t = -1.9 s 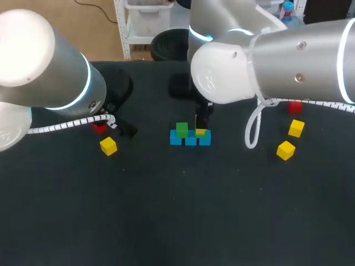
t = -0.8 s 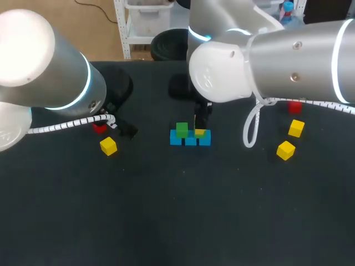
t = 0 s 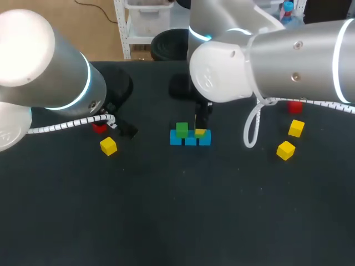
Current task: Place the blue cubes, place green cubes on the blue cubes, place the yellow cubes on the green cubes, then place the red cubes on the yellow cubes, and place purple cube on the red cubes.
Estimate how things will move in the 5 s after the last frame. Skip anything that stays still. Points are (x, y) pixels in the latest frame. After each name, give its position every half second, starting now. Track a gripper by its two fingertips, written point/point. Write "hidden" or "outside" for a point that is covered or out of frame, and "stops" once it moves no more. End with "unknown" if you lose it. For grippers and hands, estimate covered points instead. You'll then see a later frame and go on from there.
robot's right gripper: (200, 133)/(199, 125) (200, 133)/(200, 125) (200, 133)/(200, 125) (200, 133)/(199, 125) (200, 138)/(199, 122) (200, 134)/(199, 110) (216, 126)/(218, 100) (212, 133)/(209, 107) (207, 131)/(203, 107) (204, 132)/(200, 109) (204, 136)/(199, 112)

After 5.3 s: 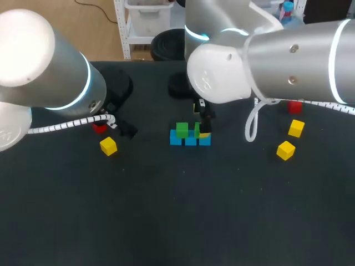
robot's right gripper: (204, 136)/(198, 113) (203, 135)/(198, 114) (202, 133)/(198, 116) (203, 136)/(198, 113) (205, 136)/(201, 114) (204, 134)/(201, 116) (203, 130)/(202, 121) (203, 131)/(202, 123) (204, 131)/(203, 124) (204, 132)/(203, 124) (204, 137)/(201, 116)

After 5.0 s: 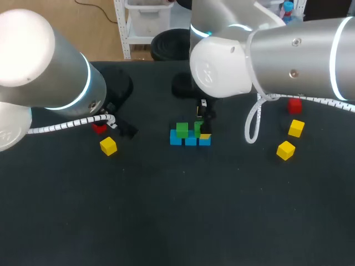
robot's right gripper: (204, 137)/(201, 116) (210, 128)/(208, 104) (218, 123)/(217, 97) (219, 125)/(218, 98) (219, 125)/(218, 98) (215, 121)/(213, 93) (231, 117)/(235, 85) (257, 124)/(268, 92) (255, 130)/(263, 96) (252, 127)/(259, 94) (247, 111)/(260, 79)

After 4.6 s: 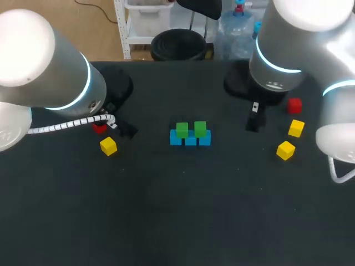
robot's left gripper: (105, 109)/(130, 131) (105, 109)/(130, 131) (105, 109)/(130, 131) (105, 109)/(130, 131) (105, 109)/(130, 131) (105, 109)/(130, 131) (105, 109)/(130, 131) (105, 109)/(130, 131) (105, 109)/(130, 131) (114, 110)/(133, 138) (127, 97)/(137, 130)
robot's right gripper: (252, 127)/(259, 94) (250, 107)/(265, 77) (256, 97)/(280, 71) (263, 93)/(294, 72) stops

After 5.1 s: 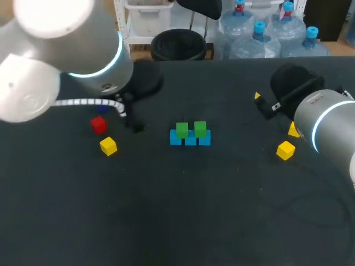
robot's left gripper: (130, 94)/(140, 127) (145, 86)/(152, 118) (145, 87)/(150, 119) (117, 92)/(135, 120) (97, 112)/(118, 138) (90, 120)/(108, 148) stops

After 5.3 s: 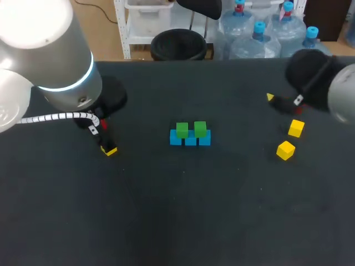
robot's right gripper: (273, 96)/(299, 66) (277, 118)/(287, 82) (284, 121)/(295, 87) (284, 113)/(302, 87) (281, 110)/(297, 84) (274, 93)/(293, 73) (291, 101)/(303, 74) (303, 99)/(308, 71) (303, 110)/(309, 84) (301, 132)/(311, 106) (295, 145)/(309, 118)

